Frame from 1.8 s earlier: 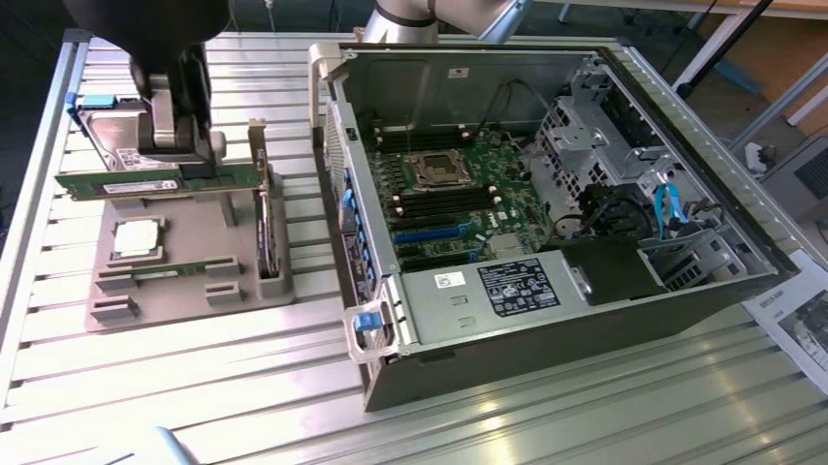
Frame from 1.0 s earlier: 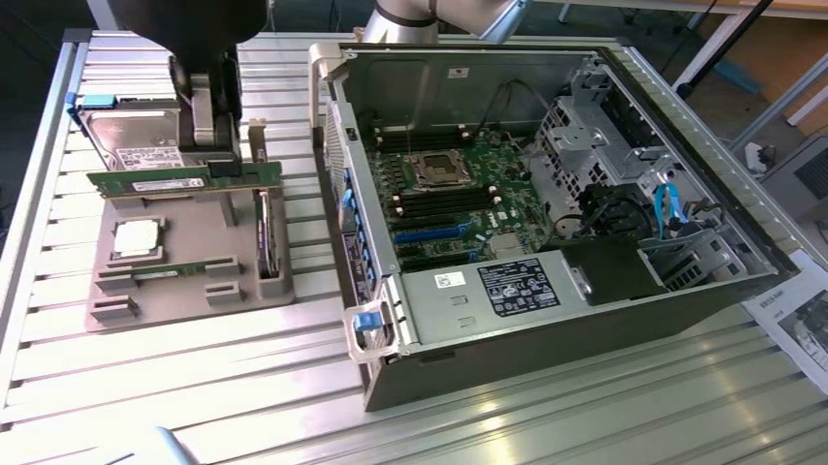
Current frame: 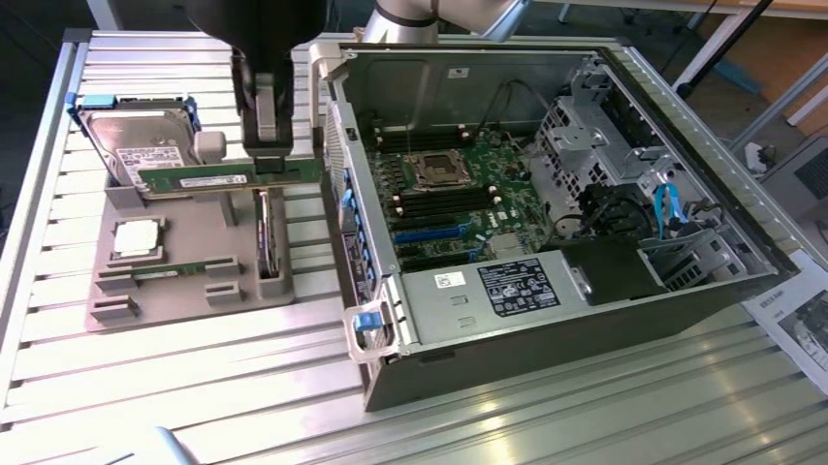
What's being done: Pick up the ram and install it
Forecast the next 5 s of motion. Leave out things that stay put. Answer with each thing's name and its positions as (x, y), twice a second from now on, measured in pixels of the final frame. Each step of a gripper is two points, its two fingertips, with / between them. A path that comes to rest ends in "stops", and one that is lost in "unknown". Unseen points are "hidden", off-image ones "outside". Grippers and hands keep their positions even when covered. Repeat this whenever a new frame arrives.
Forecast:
green RAM stick: (230, 176) (249, 175) (271, 172) (293, 170) (312, 169) (330, 168) (348, 167) (366, 165) (383, 164) (402, 162) (422, 160)
black robot gripper: (269, 169)/(269, 161) (287, 168)/(287, 160) (310, 167)/(310, 159) (332, 165)/(332, 157) (350, 164)/(350, 156) (368, 163)/(367, 155) (386, 162)/(385, 154) (403, 161)/(402, 153) (420, 160)/(418, 152) (438, 158)/(436, 151) (458, 157)/(457, 149)

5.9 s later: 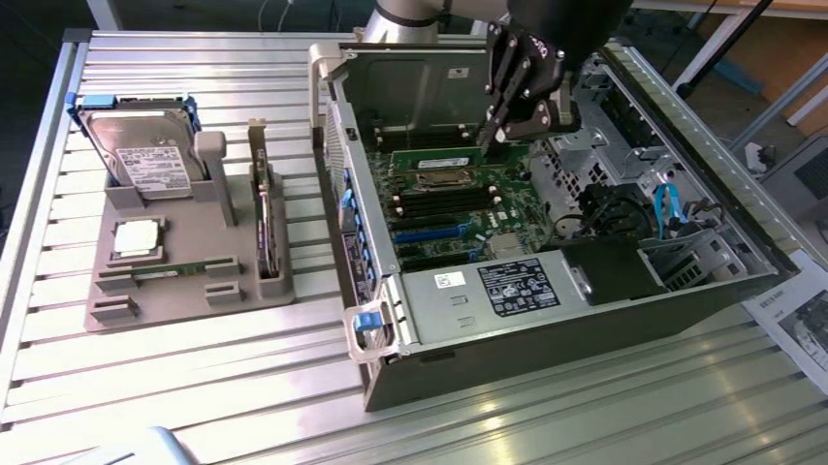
green RAM stick: (459, 158) (470, 157) (481, 156) (491, 156) (502, 155) (501, 152) (499, 149) (497, 146) (492, 139) (488, 132) (484, 127)
black robot gripper: (494, 154)/(493, 147) (505, 153)/(503, 147) (516, 152)/(514, 146) (526, 152)/(524, 145) (537, 151)/(534, 145) (535, 148)/(532, 142) (533, 146)/(531, 139) (531, 142)/(528, 135) (525, 135)/(522, 128) (520, 128)/(517, 122) (516, 123)/(513, 116)

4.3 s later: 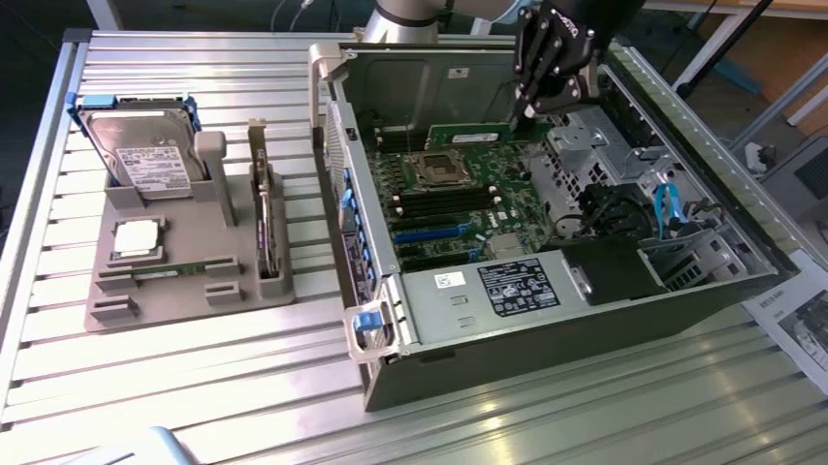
green RAM stick: (489, 134) (486, 129) (482, 123) (479, 119) (477, 118) (477, 118) (478, 119) (478, 122) (479, 125) stops
black robot gripper: (521, 130)/(519, 124) (517, 125)/(515, 119) (513, 120)/(511, 113) (510, 116)/(508, 109) (508, 114)/(506, 107) (508, 114)/(506, 107) (509, 115)/(506, 109) (509, 118)/(506, 112) (509, 121)/(507, 115) stops

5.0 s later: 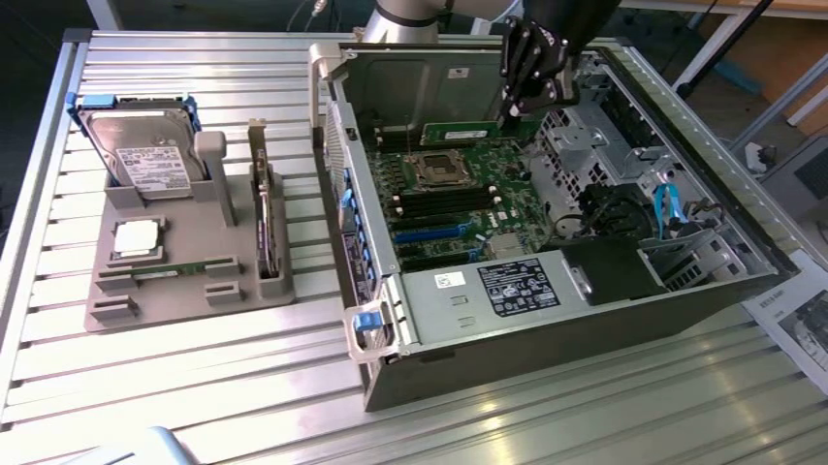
green RAM stick: (480, 132) (478, 137) (475, 142) (473, 149) (470, 155) (468, 162) (466, 167) (465, 171) (464, 173) stops
black robot gripper: (510, 128)/(507, 121) (507, 134)/(504, 127) (503, 139)/(501, 133) (500, 146)/(499, 140) (497, 153)/(496, 146) (494, 160)/(493, 153) (492, 165)/(490, 158) (489, 168)/(488, 162) (488, 171)/(487, 164) stops

